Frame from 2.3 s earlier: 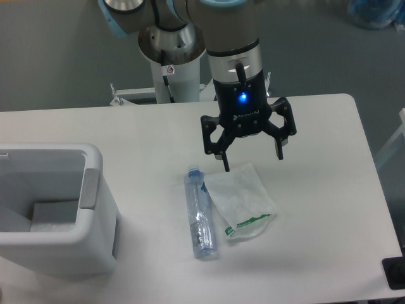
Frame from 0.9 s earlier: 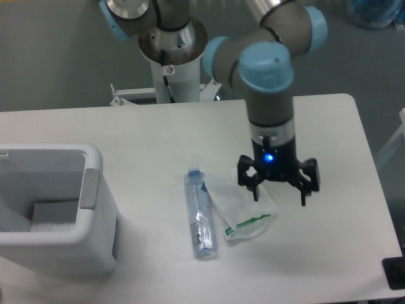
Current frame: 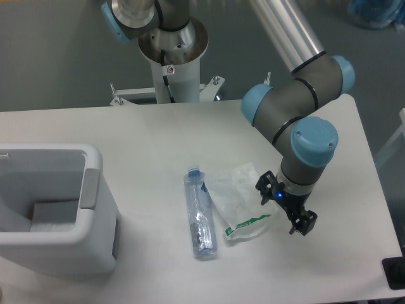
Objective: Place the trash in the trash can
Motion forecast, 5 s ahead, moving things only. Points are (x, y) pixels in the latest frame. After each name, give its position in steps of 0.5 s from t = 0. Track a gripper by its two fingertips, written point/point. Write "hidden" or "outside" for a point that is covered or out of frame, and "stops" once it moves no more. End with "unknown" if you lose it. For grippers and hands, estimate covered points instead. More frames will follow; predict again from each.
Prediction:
clear plastic bag with green stripe: (240, 201) (240, 201) (240, 201) (239, 202) (236, 200) (233, 197) (242, 197) (250, 195) (233, 182) (186, 167) (117, 162)
gripper: (292, 228)/(266, 201) (281, 228)/(258, 200) (274, 228)/(253, 200) (264, 228)/(244, 200) (258, 222)/(244, 202) (250, 207)/(250, 207) (259, 200)/(259, 200) (278, 187)/(278, 187) (259, 156)/(259, 156) (213, 126)/(213, 126) (126, 121)/(126, 121)

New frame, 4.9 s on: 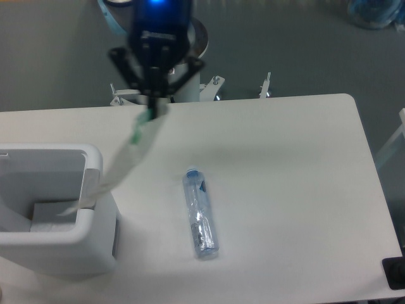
clear plastic bag with green stripe: (123, 161) (94, 168) (66, 175) (43, 187) (47, 208) (54, 223) stops
gripper: (149, 121)/(149, 121) (61, 122)/(61, 122) (40, 148)/(40, 148) (56, 169)/(56, 169) (53, 171)/(23, 150) (186, 166)/(137, 161) (251, 188)/(211, 193) (255, 211)/(219, 218) (230, 228)/(195, 232) (226, 238)/(192, 241) (224, 242)/(190, 245)

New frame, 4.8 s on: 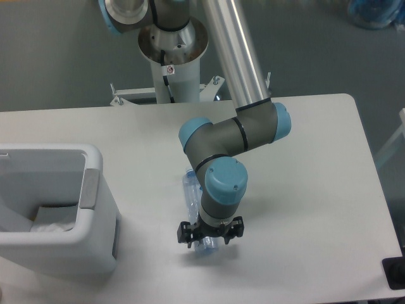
clear plastic bottle: (201, 213) (201, 213) (201, 213) (200, 213) (200, 213) (203, 211) (213, 200) (201, 180) (120, 178) (53, 180) (31, 196)
gripper: (226, 241)/(191, 245) (223, 243)/(189, 246) (223, 244)/(189, 247) (220, 244)/(192, 247) (216, 245)/(193, 247) (216, 244)/(192, 246) (239, 233)/(208, 237) (245, 186)/(201, 195) (136, 182)/(85, 183) (61, 205)/(12, 201) (31, 220)/outside

